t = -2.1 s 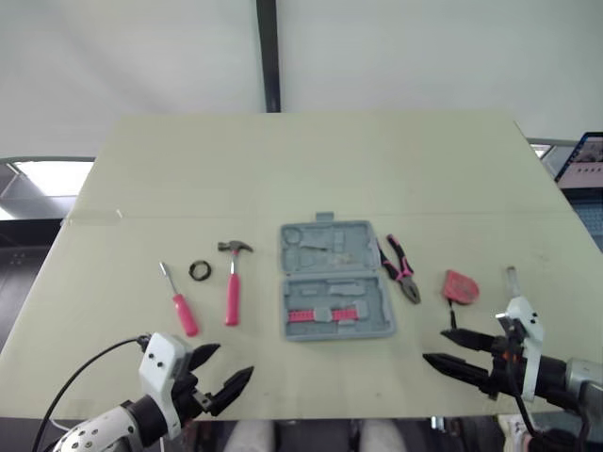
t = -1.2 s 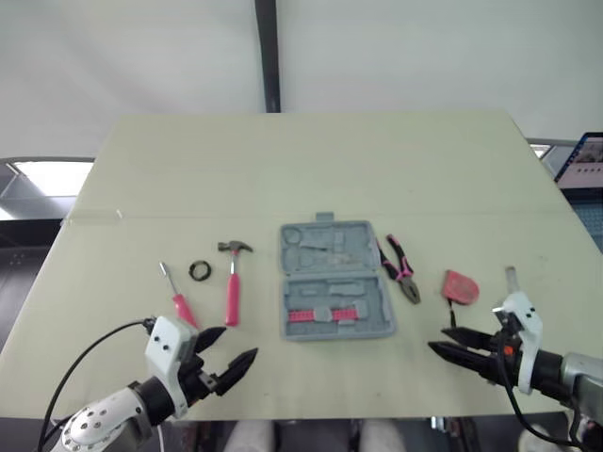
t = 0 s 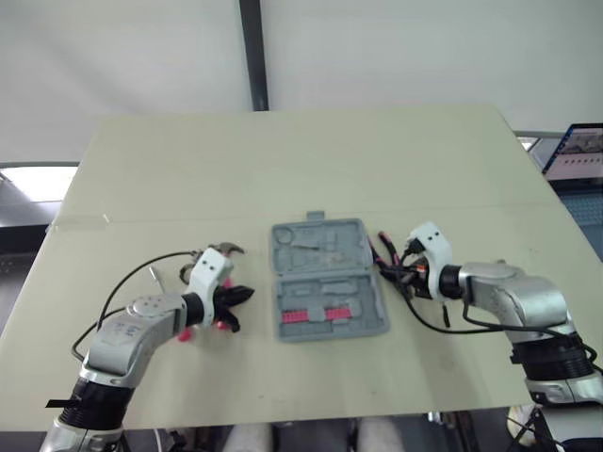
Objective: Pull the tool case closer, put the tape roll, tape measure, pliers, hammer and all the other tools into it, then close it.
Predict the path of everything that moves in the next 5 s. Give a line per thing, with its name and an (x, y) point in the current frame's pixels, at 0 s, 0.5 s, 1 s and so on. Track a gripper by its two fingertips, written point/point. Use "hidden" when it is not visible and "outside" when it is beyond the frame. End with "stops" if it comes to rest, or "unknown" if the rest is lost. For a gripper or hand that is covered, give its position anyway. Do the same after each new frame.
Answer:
gray plastic tool case: (326, 279) (326, 279) (323, 279) (323, 280) (321, 284) (322, 302) (327, 332) (329, 353) (330, 362) stops
left gripper: (253, 289)/(254, 291) (260, 282)/(262, 285) (269, 284)/(271, 287) (270, 283)/(272, 286) (275, 283)/(277, 285) (275, 299)/(277, 301) (276, 327)/(278, 329) (275, 346)/(277, 349) (274, 354)/(276, 357) (273, 356)/(274, 359) (241, 365)/(243, 368)
right gripper: (381, 270)/(379, 273) (379, 271)/(377, 274) (372, 269)/(371, 272) (369, 269)/(368, 272) (361, 269)/(360, 271) (364, 287)/(363, 290) (370, 316)/(369, 319) (374, 338)/(373, 341) (378, 345)/(377, 348) (384, 345)/(383, 348) (408, 346)/(407, 348)

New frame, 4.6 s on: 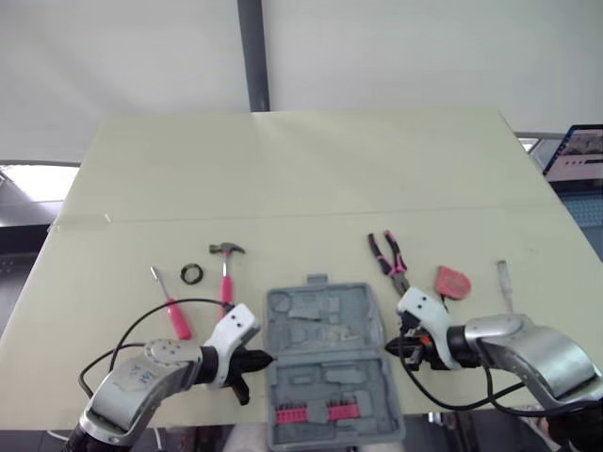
left gripper: (272, 357)/(274, 360) (234, 367)/(236, 370) (195, 378)/(197, 379) (167, 394)/(201, 420) (161, 378)/(197, 400) (158, 326)/(194, 350) (173, 283)/(194, 318) (194, 271)/(197, 305) (196, 269)/(200, 302) (201, 268)/(207, 303) (197, 281)/(199, 291)
right gripper: (385, 346)/(384, 348) (414, 346)/(413, 348) (443, 346)/(441, 348) (459, 350)/(442, 386) (438, 332)/(422, 376) (413, 311)/(398, 362) (408, 306)/(394, 354) (416, 307)/(402, 353) (425, 313)/(409, 359) (432, 313)/(416, 359) (437, 316)/(419, 363)

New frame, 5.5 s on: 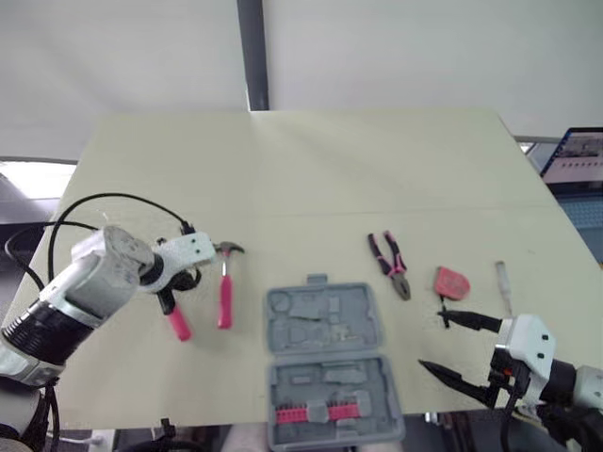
black tape roll: (189, 279) (234, 277) (258, 292) (274, 294) (278, 295) (278, 297) (279, 299) stops
left gripper: (189, 275)/(191, 284) (234, 279)/(234, 289) (259, 296)/(258, 305) (275, 298)/(273, 305) (279, 299)/(277, 306) (280, 300)/(277, 308) (281, 301)/(278, 309) (285, 301)/(282, 310) (289, 301)/(285, 311) stops
right gripper: (436, 313)/(417, 360) (416, 332)/(398, 379) (419, 330)/(399, 376) (420, 319)/(397, 365) (420, 317)/(396, 363) (421, 318)/(396, 363) (421, 318)/(396, 363) (421, 315)/(395, 358) stops

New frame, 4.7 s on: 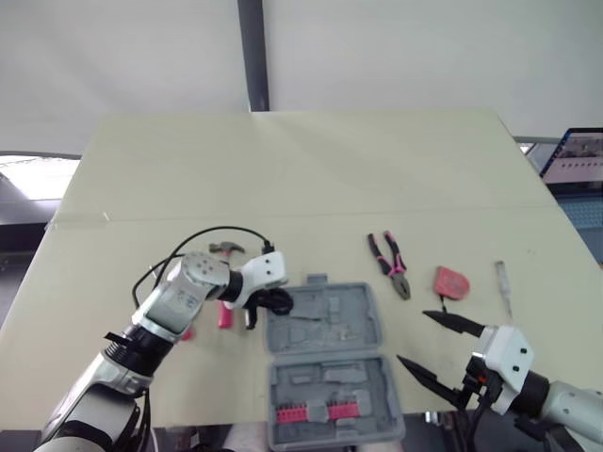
left gripper: (286, 300)/(284, 307) (290, 301)/(288, 308) (263, 304)/(266, 318) (235, 306)/(244, 328) (199, 344)/(220, 377) (185, 367)/(212, 405) (203, 349)/(231, 387) (231, 320)/(258, 359) (246, 302)/(274, 342) (242, 307)/(270, 347) (241, 308)/(270, 348)
right gripper: (422, 312)/(396, 354) (422, 312)/(397, 354) (425, 313)/(399, 355) (428, 315)/(402, 356) (434, 326)/(411, 366) (439, 329)/(416, 367) (445, 319)/(419, 353) (455, 306)/(423, 334) (441, 293)/(407, 312) (450, 277)/(416, 292) (456, 277)/(420, 289)

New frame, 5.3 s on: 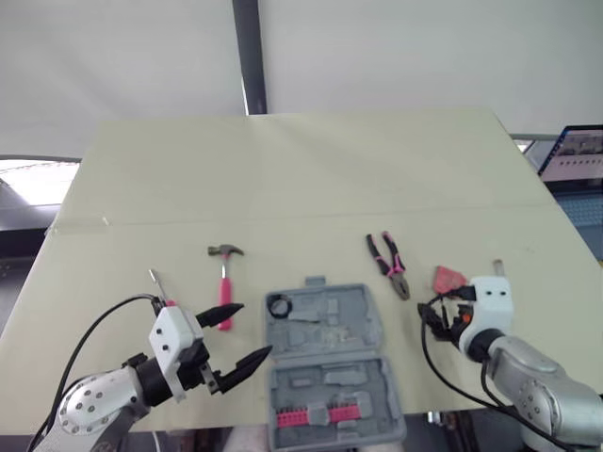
pink tape measure: (451, 283) (451, 283) (449, 282) (449, 282) (440, 295) (430, 317) (425, 335) stops
left gripper: (244, 305)/(273, 346) (243, 304)/(272, 345) (248, 312)/(272, 359) (248, 318)/(268, 366) (253, 321)/(271, 370) (260, 325)/(275, 377) (264, 332)/(276, 387) (267, 334)/(279, 389) stops
right gripper: (455, 291)/(418, 304) (452, 288)/(416, 300) (453, 286)/(416, 297) (442, 293)/(429, 298) (434, 313)/(428, 316) (427, 339)/(422, 342) (423, 358)/(417, 361) (424, 359)/(411, 365) (441, 349)/(407, 366) (456, 327)/(439, 362) (434, 314)/(432, 356)

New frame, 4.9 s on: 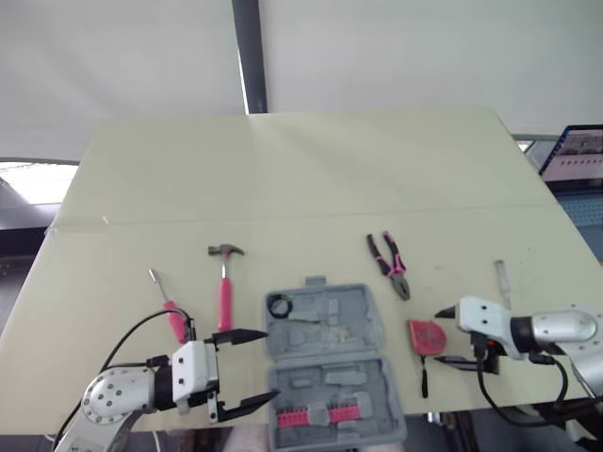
pink tape measure: (426, 337) (425, 328) (424, 320) (423, 311) (381, 305) (357, 301) (349, 298) stops
left gripper: (269, 334)/(281, 392) (267, 331)/(280, 387) (266, 328)/(280, 383) (265, 325)/(280, 379) (259, 322)/(277, 372) (254, 320)/(275, 368) (252, 323)/(273, 370) stops
right gripper: (434, 315)/(432, 358) (431, 308)/(428, 348) (427, 300)/(423, 338) (423, 292)/(418, 329) (381, 287)/(379, 323) (357, 284)/(357, 318) (349, 281)/(349, 315) (346, 280)/(346, 312) (346, 280)/(346, 306) (344, 283)/(345, 299) (345, 282)/(346, 292)

